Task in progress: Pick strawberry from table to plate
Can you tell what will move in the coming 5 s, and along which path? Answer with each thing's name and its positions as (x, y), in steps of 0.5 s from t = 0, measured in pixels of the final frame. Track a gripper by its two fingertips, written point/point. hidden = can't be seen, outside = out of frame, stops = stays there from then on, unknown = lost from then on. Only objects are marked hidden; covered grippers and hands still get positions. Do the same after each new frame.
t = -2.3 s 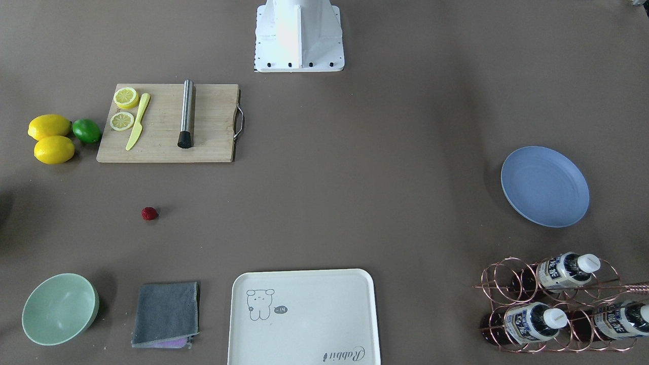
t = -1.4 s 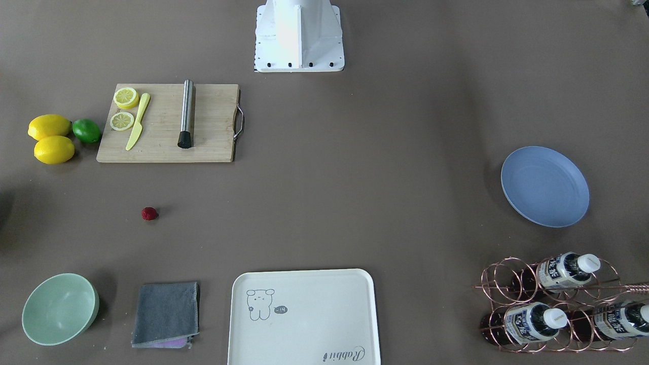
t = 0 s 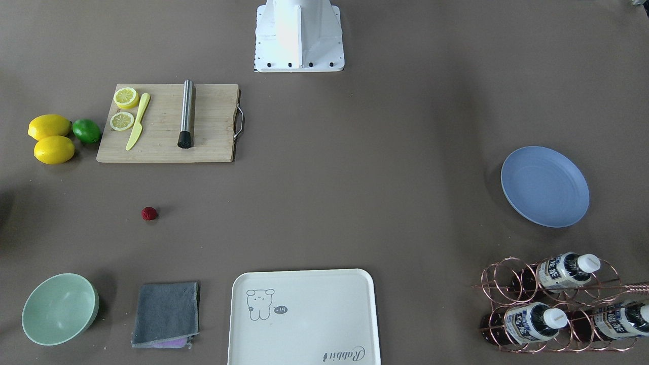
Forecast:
blue plate: (545, 187) (545, 187) (545, 187) (545, 187) (545, 187) (545, 187) (544, 186) (526, 182) (507, 177) (475, 175) (410, 180)
robot's left gripper: outside outside outside outside/(646, 166) (628, 193)/(595, 187) (607, 194)/(578, 188) (599, 193)/(573, 187) (573, 189)/(569, 188) (561, 183)/(559, 182) (512, 174)/(510, 173) (413, 185)/(412, 185)
robot's right gripper: outside outside outside outside (28, 168)/outside (46, 172)/outside stops

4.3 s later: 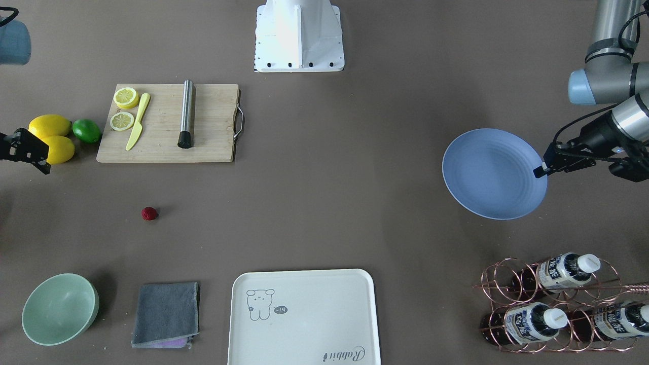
blue plate: (495, 173) (430, 178) (366, 184) (302, 189) stops
robot's left gripper: (536, 175)/(534, 175) (437, 181)/(435, 181) (368, 190)/(367, 190) (348, 185)/(346, 184) (348, 182)/(342, 182) (391, 183)/(363, 178) (448, 179)/(418, 171) stops
robot's right gripper: (47, 172)/outside (48, 171)/outside (48, 172)/(0, 181) (48, 172)/(0, 181) (49, 172)/(1, 182) (84, 177)/(37, 185) (139, 190)/(98, 193) (158, 213)/(121, 217) (168, 209)/(136, 212) (170, 209)/(140, 212) (164, 214)/(134, 217)

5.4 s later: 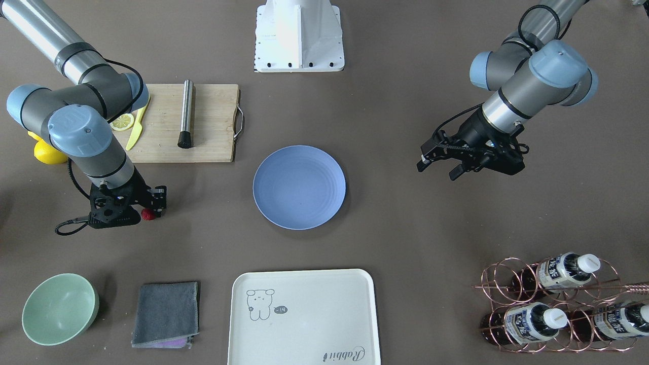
red strawberry: (147, 214) (163, 203) (180, 192) (220, 189) (260, 186) (295, 184) (296, 185) (297, 186) stops
robot's left gripper: (450, 176)/(420, 168) (450, 176)/(420, 168) (496, 181)/(465, 173) (621, 177)/(584, 168) outside/(626, 157) outside/(628, 152) outside/(628, 151) outside/(628, 151) outside/(634, 151) outside outside
robot's right gripper: (160, 215)/(134, 218) (159, 214)/(145, 216) (194, 192)/(180, 193) (256, 173)/(242, 172) (300, 176)/(287, 174) (302, 188)/(290, 186) (303, 190)/(291, 188) (311, 188)/(285, 187) (290, 190)/(250, 189) (157, 199)/(108, 203) (30, 195)/outside

